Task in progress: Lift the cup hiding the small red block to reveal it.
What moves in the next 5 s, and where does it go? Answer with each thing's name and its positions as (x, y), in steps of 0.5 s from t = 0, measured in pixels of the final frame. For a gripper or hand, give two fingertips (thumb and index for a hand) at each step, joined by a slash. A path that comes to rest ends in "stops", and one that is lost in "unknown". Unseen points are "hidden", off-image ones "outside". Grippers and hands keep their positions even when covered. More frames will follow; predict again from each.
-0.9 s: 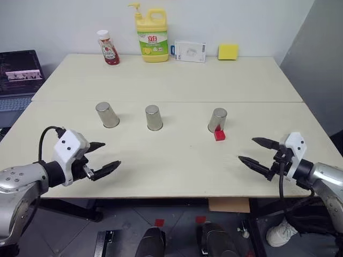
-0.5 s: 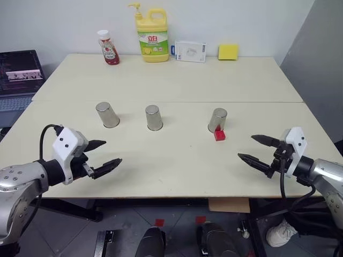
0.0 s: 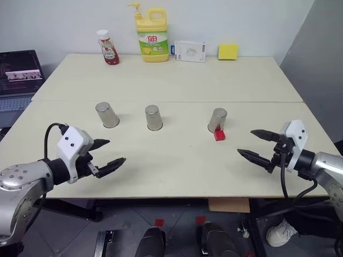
small red block: (220, 135) (220, 135) (220, 135) hidden hidden hidden hidden hidden hidden (160, 123) (159, 123)
steel cup: (218, 120) (218, 120) (218, 120) (221, 129) (206, 108) (180, 104) (168, 111) (156, 119) (147, 117) (134, 114) (129, 113)
steel cup: (154, 118) (154, 118) (154, 118) (154, 118) (154, 118) (174, 119) (197, 119) (220, 119) stops
left gripper: (126, 158)/(110, 141) (122, 154)/(106, 137) (123, 155)/(107, 138) (123, 155)/(107, 136) (123, 155)/(108, 136) (131, 147)/(117, 130) (146, 134)/(131, 120) (160, 120)/(146, 110) (156, 115)/(141, 106) (145, 111)/(131, 104) (140, 106)/(125, 98)
right gripper: (237, 149)/(250, 132) (234, 152)/(246, 133) (233, 152)/(244, 133) (234, 153)/(245, 134) (234, 155)/(245, 136) (229, 158)/(240, 136) (222, 160)/(232, 137) (214, 163)/(223, 138) (212, 157)/(222, 132) (210, 152)/(220, 128) (209, 148)/(220, 125)
hand on the right: outside outside (242, 109)/(218, 103) (232, 131)/(213, 128) (212, 112)/(197, 112) outside outside outside outside outside outside

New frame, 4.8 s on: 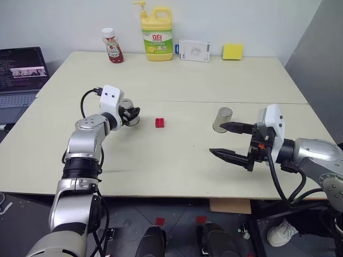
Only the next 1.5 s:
left gripper: (140, 109)/(126, 102) (140, 101)/(123, 92) (140, 93)/(120, 81) (136, 99)/(115, 82)
right gripper: (209, 149)/(219, 126) (209, 147)/(220, 124) (210, 144)/(221, 121) (212, 140)/(225, 117)

